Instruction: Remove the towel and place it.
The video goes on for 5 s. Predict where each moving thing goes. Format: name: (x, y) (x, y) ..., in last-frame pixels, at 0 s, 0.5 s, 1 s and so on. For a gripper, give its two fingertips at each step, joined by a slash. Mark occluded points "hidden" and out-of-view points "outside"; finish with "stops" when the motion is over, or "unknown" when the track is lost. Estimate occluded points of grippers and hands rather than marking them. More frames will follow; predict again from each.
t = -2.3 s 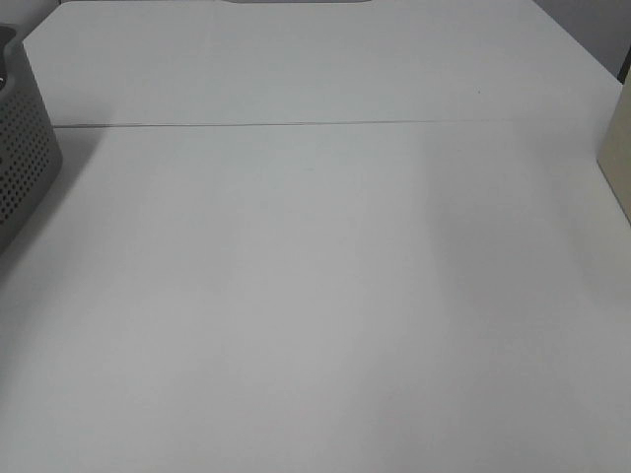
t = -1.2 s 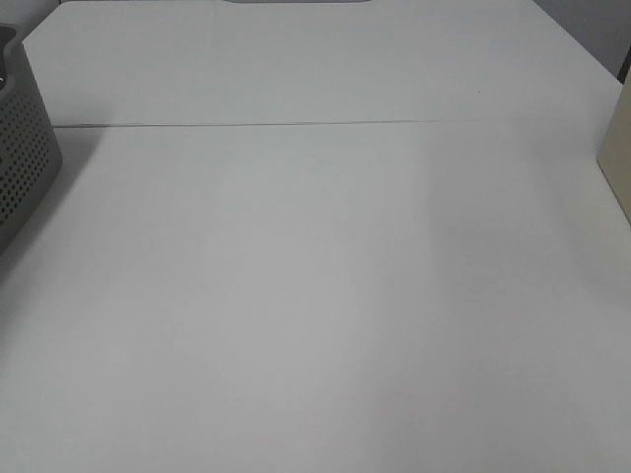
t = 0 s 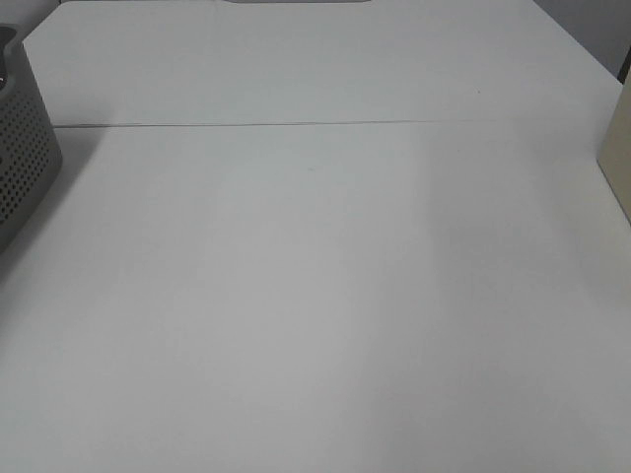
dark navy towel: hidden hidden hidden hidden hidden hidden (128, 113) (122, 113) (118, 113) (140, 113) (153, 116)
right gripper: outside outside outside outside outside outside (441, 119)/(486, 60) (314, 196)/(368, 120) (193, 249)/(258, 165) (192, 235)/(247, 172) (219, 223)/(252, 186)

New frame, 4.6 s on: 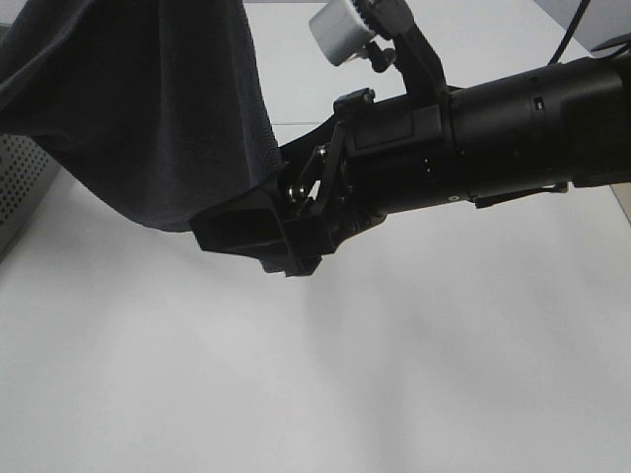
dark navy towel: (146, 113) (155, 117) (162, 121) (162, 121) (175, 110) (214, 92) (251, 106) (287, 121) (290, 105) (273, 93) (268, 88)
right gripper: (195, 233)/(246, 175) (225, 221)/(254, 189) (250, 211)/(260, 201) (253, 205)/(263, 196) (290, 166)/(296, 158) (369, 97)/(377, 89) outside outside outside outside outside

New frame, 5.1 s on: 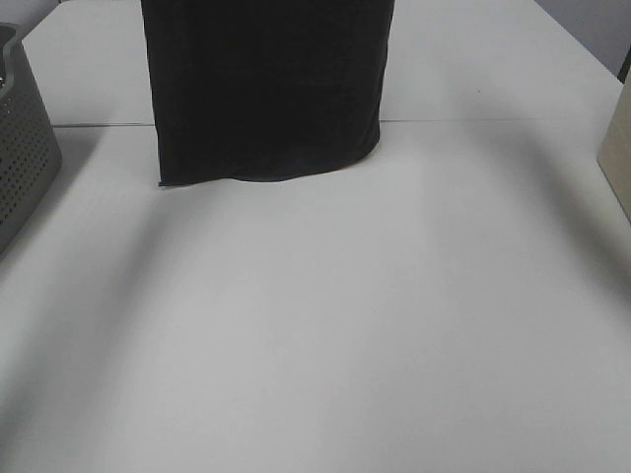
dark navy towel: (267, 87) (292, 72) (300, 70) (315, 72) (305, 71) (295, 70) (298, 127) (320, 240) (332, 307) (340, 337) (347, 338)

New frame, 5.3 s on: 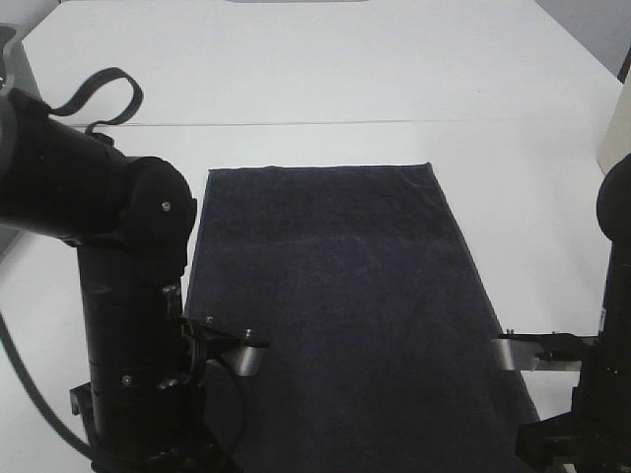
left gripper: outside outside outside (213, 418)/(292, 467) (182, 206)/(250, 208) (130, 165)/(194, 154) (137, 181)/(192, 166) (169, 186)/(216, 168) (187, 185)/(232, 167) (238, 186)/(279, 174) (255, 187)/(262, 183)
right gripper: outside outside outside (487, 384)/(562, 378) (487, 177)/(547, 198) (468, 135)/(521, 159) (436, 137)/(482, 155) (427, 161)/(470, 178) (420, 169)/(459, 184) (400, 183)/(427, 187) (413, 180)/(420, 182)

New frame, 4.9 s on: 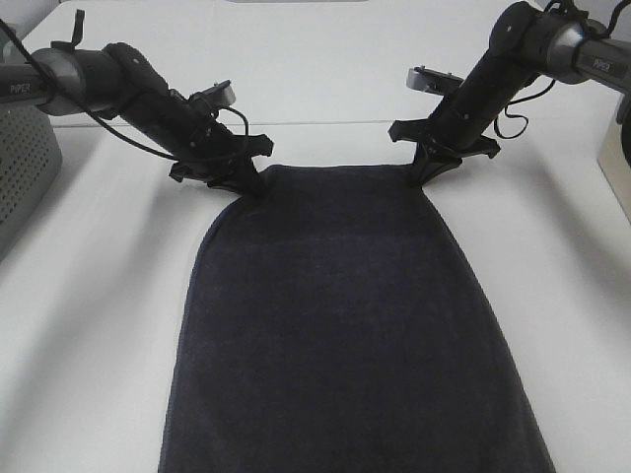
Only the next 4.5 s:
dark navy towel: (342, 334) (335, 328) (329, 312) (328, 311) (328, 315) stops
left gripper: (256, 192)/(263, 188) (250, 153)/(257, 149) (253, 110)/(261, 104) (254, 108)/(264, 102) (258, 118)/(268, 110) (256, 118)/(268, 110) (247, 120)/(265, 106) (221, 95)/(254, 91) (158, 47)/(220, 58) outside
right gripper: (413, 182)/(420, 184) (409, 167)/(416, 169) (409, 124)/(416, 127) (406, 124)/(413, 127) (403, 138)/(410, 141) (397, 124)/(409, 128) (385, 121)/(421, 128) (396, 92)/(442, 99) (437, 33)/(487, 39) outside

